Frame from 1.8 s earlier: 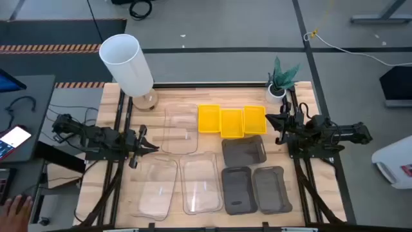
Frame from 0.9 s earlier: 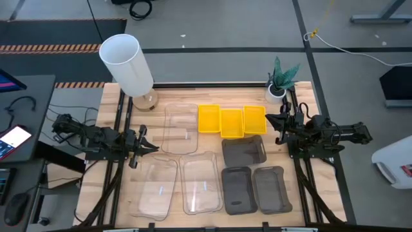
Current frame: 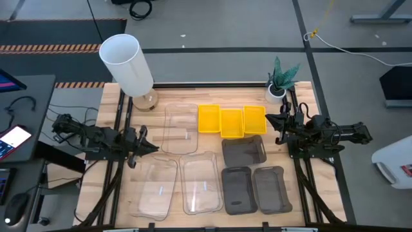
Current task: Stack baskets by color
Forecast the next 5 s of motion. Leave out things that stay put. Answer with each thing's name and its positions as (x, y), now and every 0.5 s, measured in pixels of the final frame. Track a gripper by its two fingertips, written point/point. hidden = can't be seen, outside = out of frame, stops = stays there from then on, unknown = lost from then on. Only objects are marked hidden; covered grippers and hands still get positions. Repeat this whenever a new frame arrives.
robot's left gripper: (158, 149)/(157, 150) (157, 148)/(157, 149) (157, 161)/(157, 162) (155, 166)/(155, 166) (152, 166)/(152, 167) (146, 160)/(146, 165) (149, 152)/(149, 162) (156, 153)/(156, 162) (160, 157)/(159, 164) (159, 159)/(159, 163) (156, 163)/(156, 164)

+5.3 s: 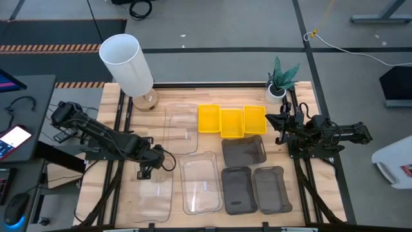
clear plastic basket: (154, 191) (148, 193) (149, 188) (156, 161) (164, 137) (178, 121) (177, 122) (174, 126) (174, 131) stops
robot's left gripper: (152, 162)/(152, 162) (149, 159)/(149, 159) (151, 151)/(151, 151) (156, 129)/(156, 129) (160, 110)/(160, 110) (173, 95)/(173, 95) (173, 94)/(173, 94) (171, 101)/(171, 101) (173, 107)/(173, 107) (176, 106)/(176, 110) (176, 104)/(176, 109)

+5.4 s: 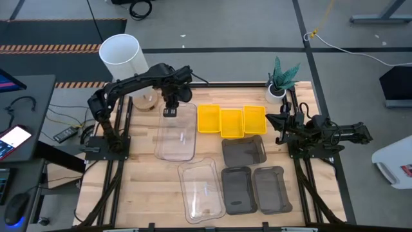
clear plastic basket: (202, 191) (202, 191) (202, 191) (202, 191) (202, 191) (202, 191) (202, 191) (202, 191) (198, 190) (195, 190) (192, 189)
robot's left gripper: (177, 108)/(177, 109) (177, 110)/(177, 110) (179, 107)/(178, 112) (185, 100)/(185, 107) (192, 117)/(192, 124) (199, 146)/(199, 152) (207, 151)/(207, 158) (205, 154)/(206, 164) (203, 158)/(203, 160) stops

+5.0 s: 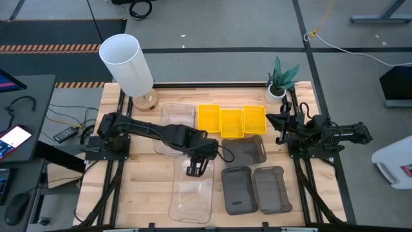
clear plastic basket: (192, 189) (183, 178) (175, 167) (173, 149) (172, 131) (170, 119) (169, 117) (171, 119) (170, 122) (170, 126) (173, 129)
robot's left gripper: (204, 159)/(204, 159) (197, 152)/(197, 152) (191, 138)/(191, 138) (189, 115)/(189, 115) (182, 97)/(182, 97) (179, 92)/(179, 92) (181, 92)/(181, 92) (182, 93)/(182, 93) (183, 96)/(183, 96) (182, 100)/(182, 100) (185, 104)/(185, 104)

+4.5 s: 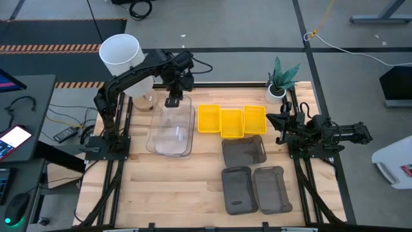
robot's left gripper: (182, 100)/(182, 100) (185, 104)/(185, 104) (183, 99)/(184, 104) (193, 101)/(194, 108) (203, 121)/(202, 126) (208, 159)/(206, 164) (196, 169)/(194, 175) (183, 166)/(182, 171) (176, 156)/(175, 161) (169, 143)/(168, 148) (163, 138)/(163, 142)
robot's right gripper: (266, 114)/(266, 114) (266, 114)/(266, 114) (267, 114)/(267, 114) (267, 114)/(267, 114) (267, 114)/(267, 114) (267, 114)/(267, 113) (269, 119)/(269, 118) (265, 126)/(265, 126) (249, 125)/(249, 125) (238, 125)/(238, 125) (237, 125)/(237, 125)

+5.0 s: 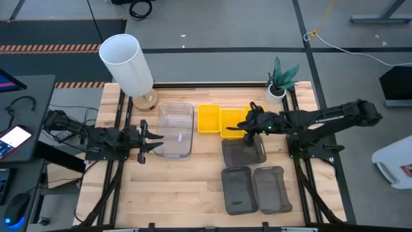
small yellow basket: (232, 123) (232, 123) (232, 123) (232, 123) (232, 123) (232, 123) (230, 123) (229, 123) (231, 123) (234, 117) (245, 113)
robot's right gripper: (237, 125)/(237, 125) (235, 126)/(236, 123) (237, 119)/(239, 116) (233, 114)/(235, 110) (228, 113)/(229, 108) (228, 115)/(229, 108) (229, 115)/(230, 111) (230, 114)/(230, 114) (232, 110)/(232, 110) (234, 103)/(234, 102) (248, 97)/(248, 97)

